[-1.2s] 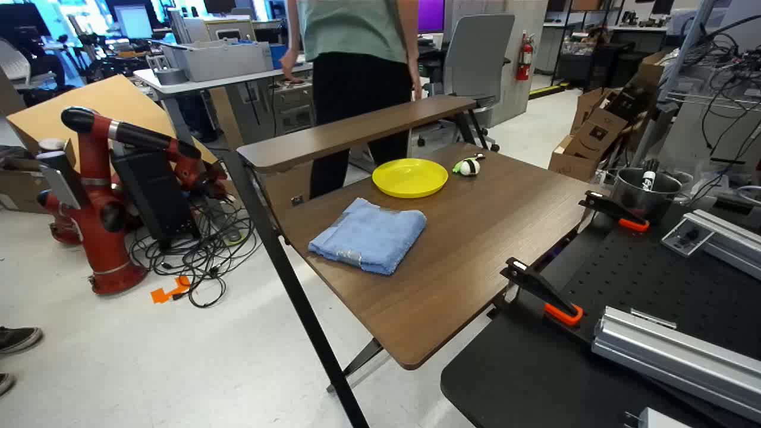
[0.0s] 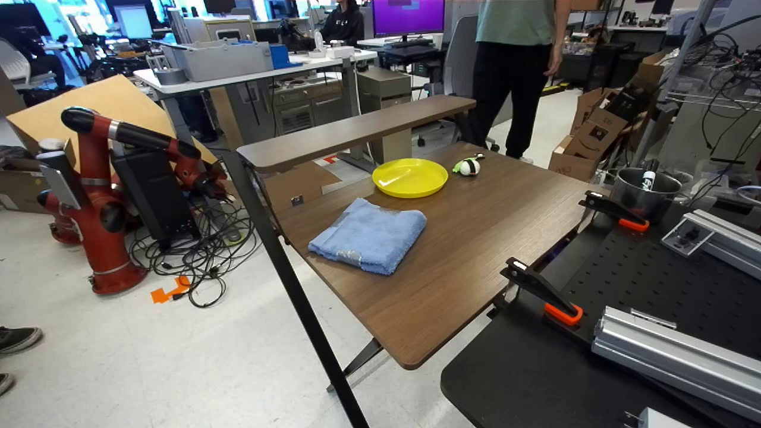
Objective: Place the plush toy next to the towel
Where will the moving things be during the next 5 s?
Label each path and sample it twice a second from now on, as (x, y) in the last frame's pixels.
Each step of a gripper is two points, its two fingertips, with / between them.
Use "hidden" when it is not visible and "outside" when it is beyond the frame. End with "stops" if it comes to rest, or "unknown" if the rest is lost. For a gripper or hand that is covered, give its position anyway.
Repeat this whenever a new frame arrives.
gripper: (663, 12)/(648, 2) (663, 12)/(648, 2) (663, 12)/(648, 2) (663, 12)/(648, 2) (622, 25)/(604, 23) (570, 67)/(549, 73) (526, 98)/(502, 102) (501, 126)/(477, 131) (494, 144)/(469, 150) (494, 158)/(470, 166) (489, 160)/(465, 168)

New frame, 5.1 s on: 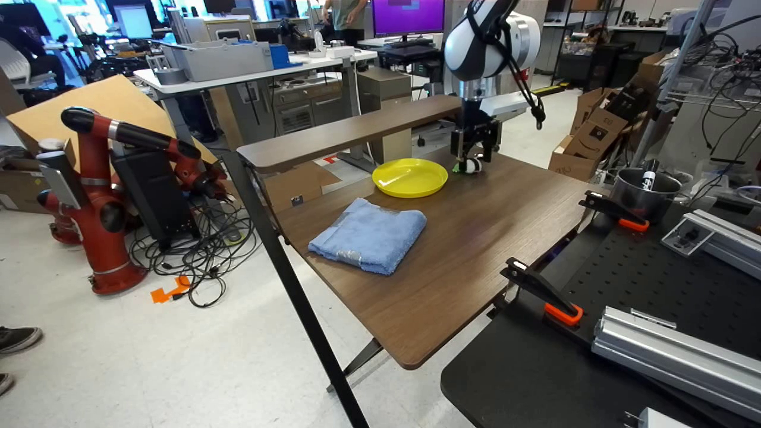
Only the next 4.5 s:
black and white plush toy: (468, 168) (473, 162) (478, 157) (480, 156) (469, 178) (460, 197) (451, 209) (445, 218) stops
gripper: (487, 162)/(465, 170) (478, 168)/(468, 172) (479, 167)/(473, 170) (484, 158)/(478, 161) (476, 178)/(471, 183) (458, 202)/(453, 209) (450, 218)/(446, 226) (449, 218)/(442, 231) (454, 206)/(440, 233) (455, 193)/(440, 220)

